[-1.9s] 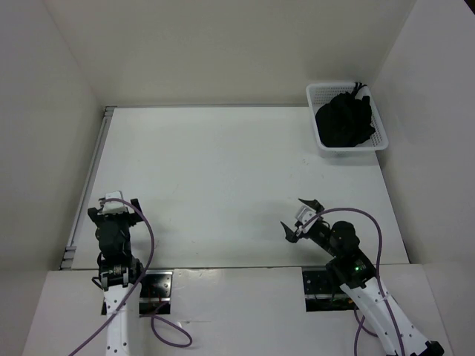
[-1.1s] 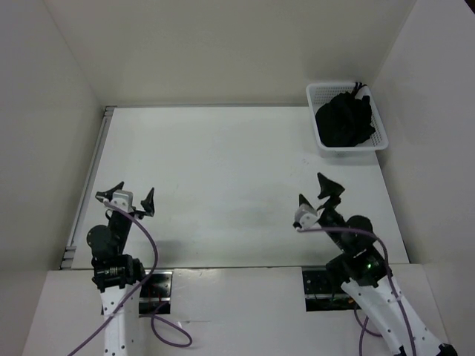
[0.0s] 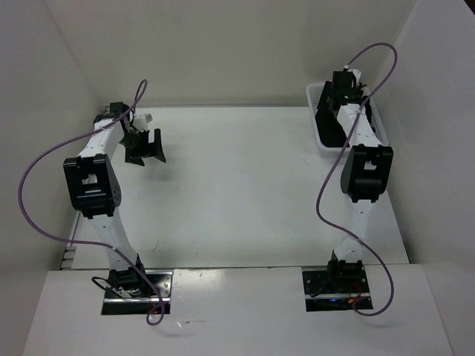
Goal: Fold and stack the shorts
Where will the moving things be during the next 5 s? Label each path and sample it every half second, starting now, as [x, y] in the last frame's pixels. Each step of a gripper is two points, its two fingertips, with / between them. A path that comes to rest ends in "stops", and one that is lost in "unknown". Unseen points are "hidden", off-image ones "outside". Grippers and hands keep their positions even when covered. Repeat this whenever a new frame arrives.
black shorts: [344, 120] [344, 120] [344, 120] [344, 120] [344, 119] [336, 106] [338, 89] [326, 80] [229, 97] [211, 123] [214, 134]
robot's left gripper: [146, 164]/[166, 161] [153, 166]/[173, 164] [153, 167]/[173, 165] [153, 168]/[173, 165] [152, 164]/[172, 162] [154, 143]/[174, 143] [162, 129]/[182, 130] [157, 119]/[178, 121] [148, 113]/[170, 116] [163, 117]/[186, 122] [193, 162]/[212, 172]
robot's right gripper: [326, 107]/[346, 113] [333, 106]/[353, 111] [338, 109]/[349, 112] [336, 113]/[336, 113] [321, 111]/[321, 111] [321, 81]/[321, 81] [360, 19]/[360, 19] outside [218, 27]/[218, 27] [223, 72]/[223, 72] [252, 105]/[252, 105]

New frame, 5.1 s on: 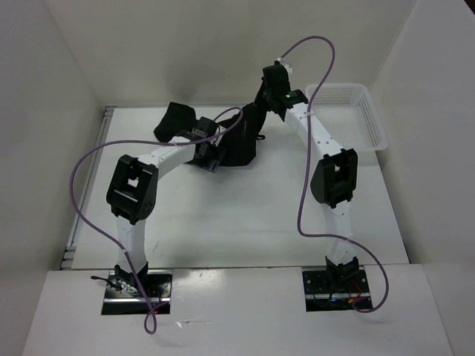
black shorts: [215, 136] [217, 137] [214, 142] [208, 150] [208, 151] [212, 153] [213, 153] [215, 154] [214, 156] [210, 161] [210, 162]
robot's left gripper: [192, 160]/[212, 170] [205, 160]/[205, 160] [171, 127]/[171, 127] [173, 137]/[174, 138] [164, 141]/[180, 144] [175, 179]/[186, 180] [173, 181]/[186, 182] [183, 183]/[183, 183] [179, 187]/[179, 187] [168, 198]/[175, 197] [171, 204]/[183, 204]
robot's right gripper: [257, 103]/[257, 103] [265, 101]/[265, 101] [274, 132]/[274, 132] [264, 146]/[264, 146] [265, 147]/[265, 147] [270, 163]/[270, 163] [272, 166]/[272, 166] [270, 169]/[289, 167] [269, 167]/[288, 168] [269, 162]/[287, 164] [270, 160]/[287, 163]

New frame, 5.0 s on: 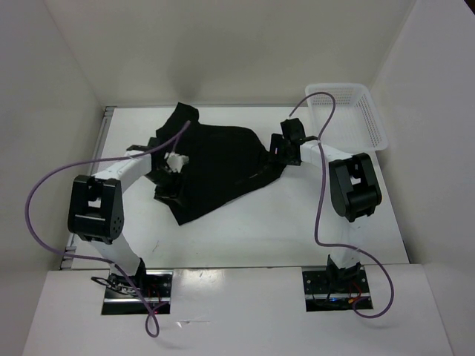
black shorts: [210, 162] [210, 162] [215, 163] [224, 174] [220, 193] [220, 193] [220, 193] [219, 193] [217, 195] [222, 184] [222, 192]
robot's left gripper: [173, 206]/[186, 206] [175, 211]/[191, 220] [186, 215]/[186, 215] [174, 214]/[174, 214] [157, 227]/[169, 234] [162, 154]/[179, 157] [171, 150]/[187, 151] [183, 150]/[190, 151] [182, 158]/[182, 158] [168, 160]/[168, 160] [162, 195]/[173, 197]
robot's right gripper: [271, 160]/[287, 163] [274, 159]/[289, 161] [286, 169]/[286, 169] [297, 185]/[297, 185] [277, 207]/[294, 195] [256, 159]/[268, 155] [264, 160]/[272, 159] [253, 168]/[259, 167] [254, 165]/[254, 165] [264, 139]/[264, 139] [262, 184]/[274, 178]

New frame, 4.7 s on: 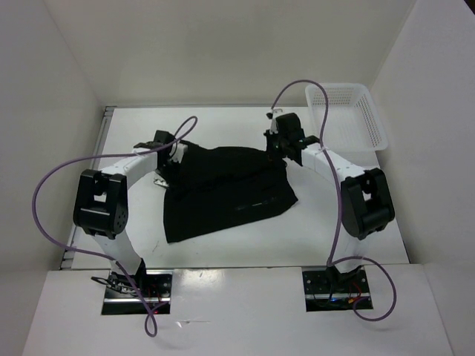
black shorts: [223, 190] [222, 193] [221, 195] [221, 195] [221, 187] [223, 173] [223, 172] [223, 175] [223, 176] [229, 174] [235, 173]
robot's left gripper: [171, 189]/[171, 189] [164, 171]/[179, 175] [163, 146]/[181, 147] [174, 151]/[191, 153] [182, 152]/[182, 152] [171, 117]/[171, 117] [168, 143]/[169, 144] [159, 120]/[175, 121] [167, 136]/[179, 137] [181, 137]/[181, 137] [164, 108]/[178, 109]
robot's right gripper: [267, 154]/[267, 154] [262, 179]/[275, 172] [254, 144]/[267, 142] [255, 158]/[266, 157] [258, 138]/[258, 138] [262, 112]/[262, 112] [265, 123]/[265, 123] [267, 130]/[267, 130] [267, 135]/[267, 135] [268, 134]/[268, 134] [280, 130]/[280, 130]

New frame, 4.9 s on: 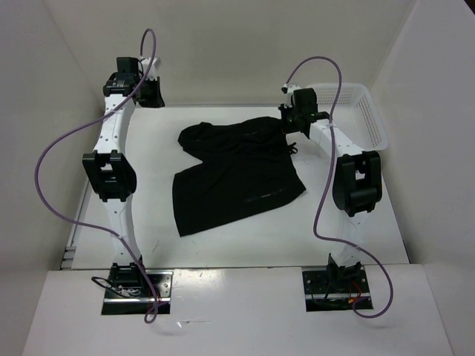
black shorts: [235, 173] [235, 175] [235, 176] [235, 176] [235, 176] [232, 173] [230, 172] [234, 185] [235, 195] [236, 200] [237, 201]
robot's left gripper: [166, 105]/[166, 105] [192, 130]/[208, 132] [187, 113]/[204, 116] [187, 129]/[200, 129] [195, 130]/[197, 130] [190, 119]/[190, 119] [172, 119]/[172, 119] [168, 144]/[168, 144] [173, 191]/[173, 191] [177, 206]/[177, 206] [178, 206]/[178, 206]
robot's right gripper: [280, 128]/[280, 128] [278, 136]/[278, 136] [277, 142]/[277, 142] [275, 143]/[275, 143] [275, 143]/[275, 143] [279, 142]/[279, 142] [287, 135]/[287, 135] [293, 149]/[293, 149] [300, 175]/[300, 175] [302, 202]/[304, 194] [278, 193]/[285, 184]

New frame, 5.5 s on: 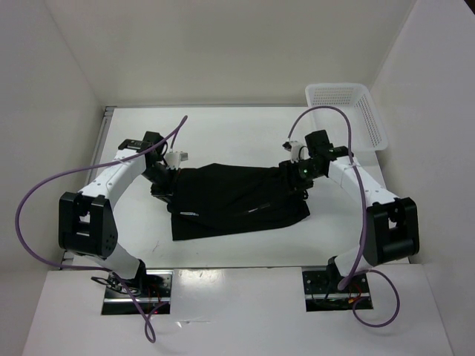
black shorts: [237, 201] [237, 201] [237, 201] [237, 200] [239, 206] [240, 211] [240, 212] [240, 212] [239, 209] [232, 192] [222, 176]
robot's left gripper: [178, 206]/[178, 206] [178, 205]/[178, 205] [178, 205]/[178, 205] [177, 206]/[177, 206] [176, 210]/[176, 210] [174, 224]/[184, 226] [164, 203]/[185, 210] [172, 188]/[192, 193] [193, 187]/[194, 187] [183, 164]/[183, 164] [178, 153]/[180, 154]
robot's right gripper: [279, 195]/[289, 192] [283, 192]/[295, 192] [281, 198]/[284, 198] [285, 188]/[285, 188] [296, 205]/[296, 205] [302, 225]/[310, 218] [296, 198]/[310, 186] [290, 190]/[307, 181] [291, 190]/[293, 189] [276, 162]/[284, 158] [271, 159]/[286, 153]

